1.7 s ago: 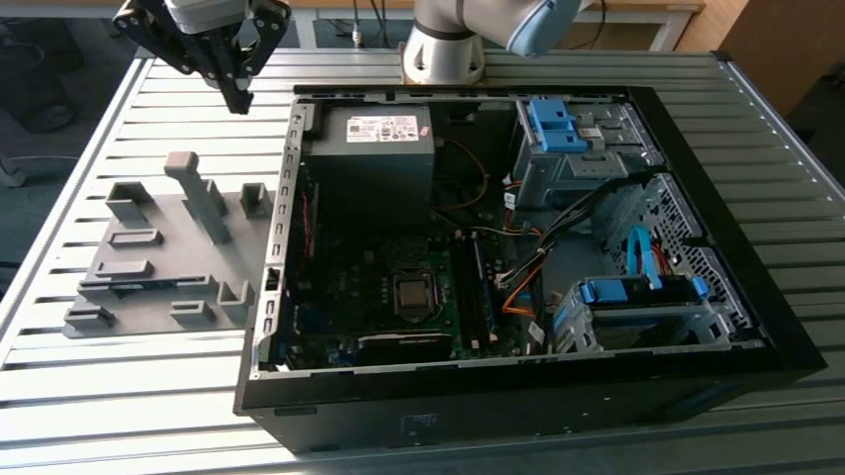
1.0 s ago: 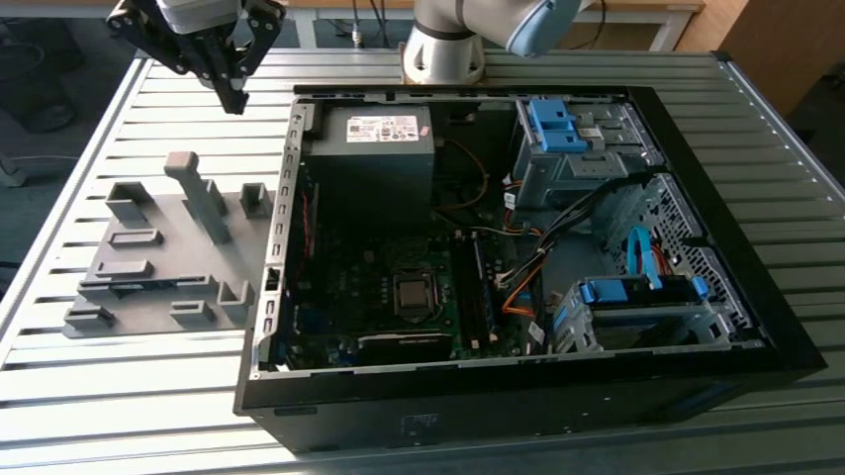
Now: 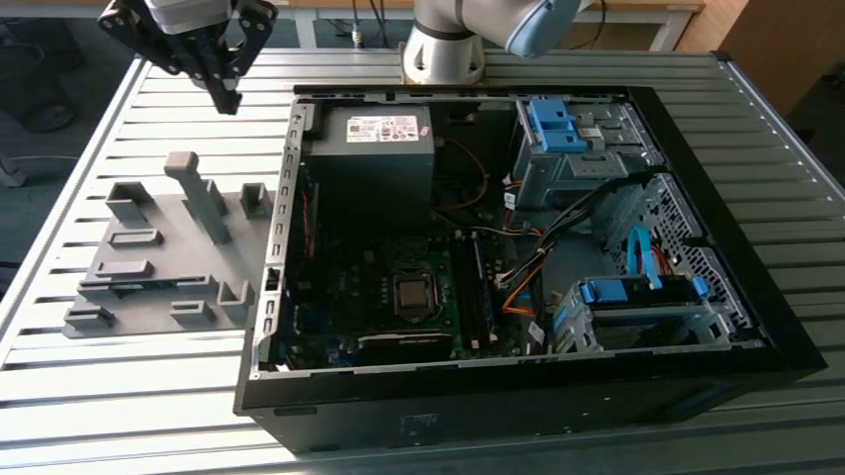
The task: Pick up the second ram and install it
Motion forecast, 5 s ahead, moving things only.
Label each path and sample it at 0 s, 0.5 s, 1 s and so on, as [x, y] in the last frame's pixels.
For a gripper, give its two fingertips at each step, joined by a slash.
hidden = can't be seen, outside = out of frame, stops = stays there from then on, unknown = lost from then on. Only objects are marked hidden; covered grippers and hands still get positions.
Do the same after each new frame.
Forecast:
gripper: [235, 112]/[234, 112] [232, 112]/[231, 112] [229, 112]/[228, 112] [225, 112]/[225, 112] [222, 112]/[222, 112] [222, 112]/[221, 112] [218, 112]/[217, 112] [214, 114]/[213, 114] [213, 115]/[212, 115] [205, 115]/[204, 115] [196, 116]/[196, 116]

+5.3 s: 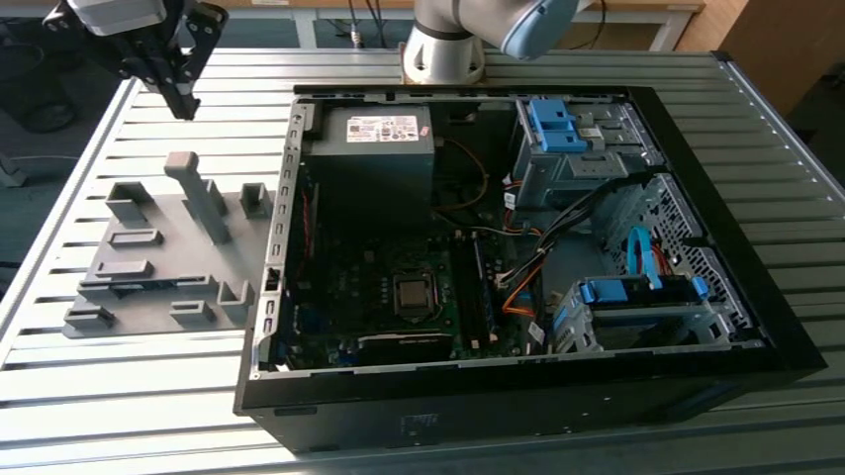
gripper: [193, 116]/[192, 116] [188, 116]/[187, 116] [183, 117]/[183, 117] [179, 117]/[178, 117] [174, 118]/[173, 118] [168, 118]/[168, 118] [162, 120]/[162, 120] [155, 124]/[154, 124] [145, 126]/[144, 126] [132, 128]/[131, 128] [117, 129]/[116, 129]

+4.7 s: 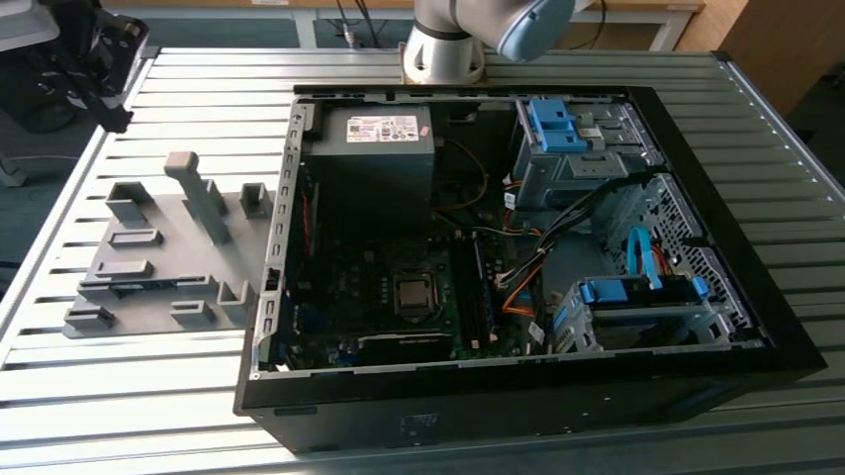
gripper: [126, 128]/[125, 128] [111, 129]/[110, 129] [97, 130]/[96, 130] [75, 131]/[74, 131] stops

